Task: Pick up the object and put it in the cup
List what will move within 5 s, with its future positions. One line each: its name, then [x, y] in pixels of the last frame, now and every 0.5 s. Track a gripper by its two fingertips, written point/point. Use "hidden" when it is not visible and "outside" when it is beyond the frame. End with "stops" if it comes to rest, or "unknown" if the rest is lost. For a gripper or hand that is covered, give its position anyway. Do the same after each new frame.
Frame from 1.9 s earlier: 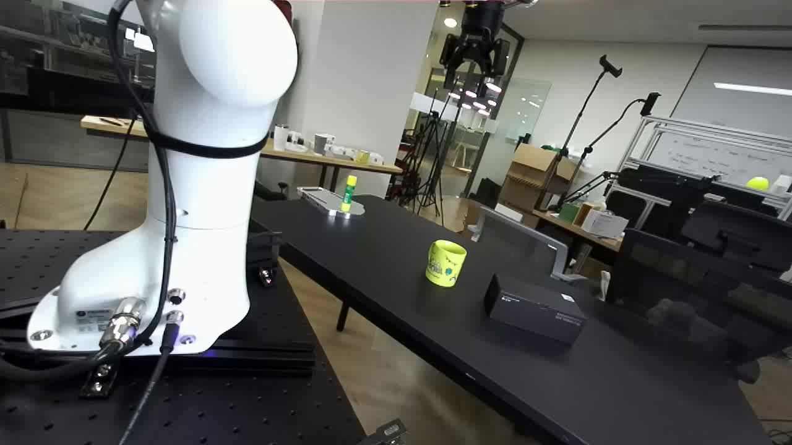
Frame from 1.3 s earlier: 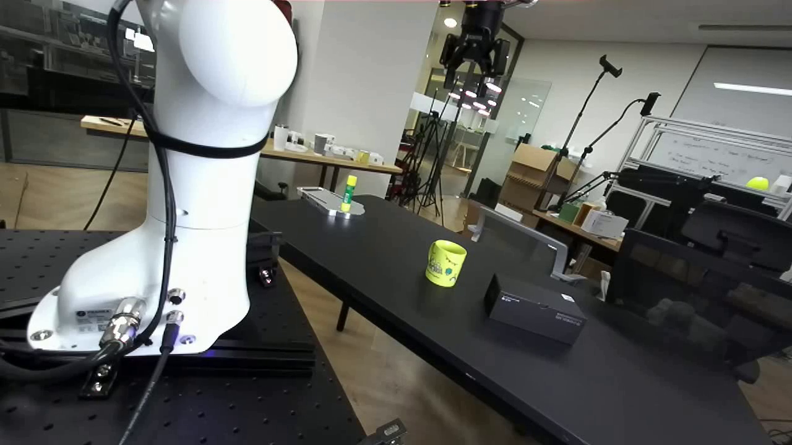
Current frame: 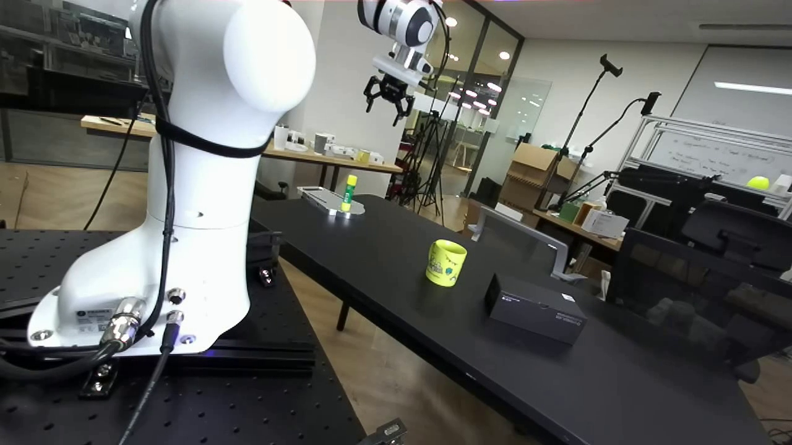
gripper: [394, 125]/[370, 113] [381, 127]/[357, 113] [378, 131]/[354, 118] [369, 152]/[345, 142] [370, 168]/[346, 160] [368, 178]/[344, 171] [366, 183]/[343, 176] [361, 180]/[349, 175] [371, 159]/[370, 158] [370, 155]/[357, 147] [360, 170]/[338, 157]

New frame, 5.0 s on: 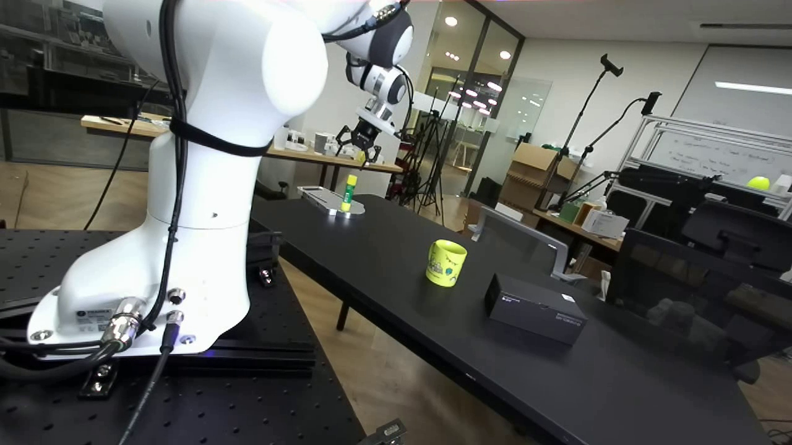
green and yellow glue stick: [349, 193] [349, 193] [349, 193] [349, 193] [365, 176] [400, 170] [436, 179] [448, 204] [445, 218] [446, 226] [450, 227]
gripper: [360, 170]/[338, 157] [363, 180]/[339, 171] [363, 184]/[341, 177] [356, 186]/[346, 183] [367, 173]/[359, 171] [405, 156]/[396, 154] [447, 172]/[437, 169] [458, 196]/[447, 193] [455, 217]/[444, 213] [455, 218]/[444, 214] [463, 216]/[452, 212]

